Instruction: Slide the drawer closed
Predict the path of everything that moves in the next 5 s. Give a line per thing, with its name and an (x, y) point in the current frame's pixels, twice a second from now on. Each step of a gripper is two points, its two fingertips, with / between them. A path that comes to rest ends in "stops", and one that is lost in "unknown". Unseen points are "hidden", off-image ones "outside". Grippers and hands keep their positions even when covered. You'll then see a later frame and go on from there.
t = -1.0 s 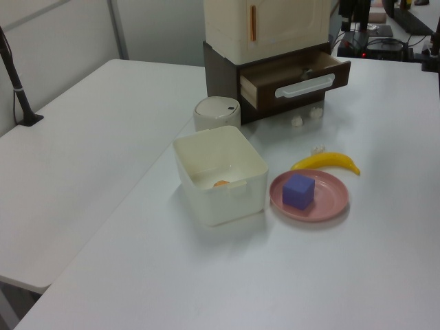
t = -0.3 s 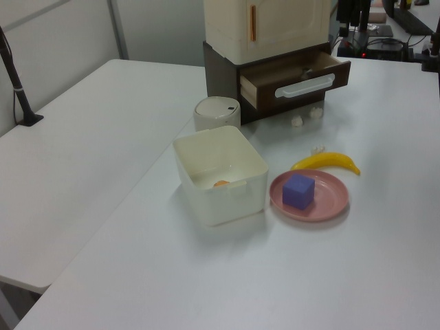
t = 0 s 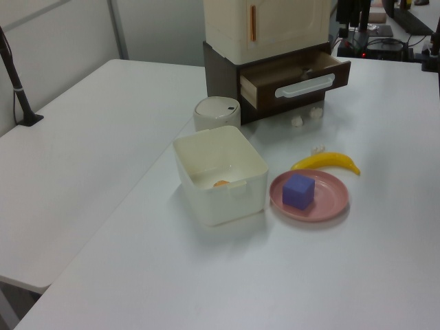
brown drawer with white handle: (296, 80) (296, 80) (296, 80) (296, 80) (296, 80) (296, 80) (293, 78) (289, 73) (285, 69) (282, 67) (282, 66)
gripper: (354, 26)/(343, 36) (356, 30)/(347, 41) (355, 44)/(346, 55) (357, 70)/(349, 78) (351, 97)/(351, 97) (326, 103)/(325, 103) (310, 100)/(310, 100) (302, 91)/(302, 91) (301, 83)/(301, 83) (303, 76)/(303, 76) (308, 74)/(308, 74)

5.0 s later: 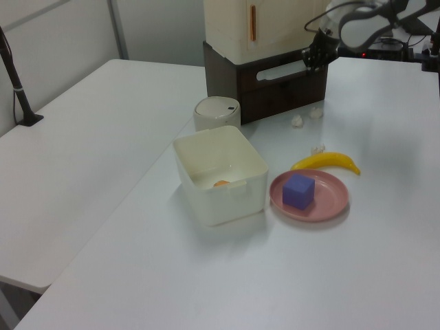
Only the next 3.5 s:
gripper: (309, 74)/(308, 74) (317, 68)/(317, 68) (338, 52)/(337, 52) (348, 38)/(348, 39) (353, 32)/(342, 41) (353, 21)/(343, 33) (343, 32)/(333, 45) (342, 34)/(331, 46)

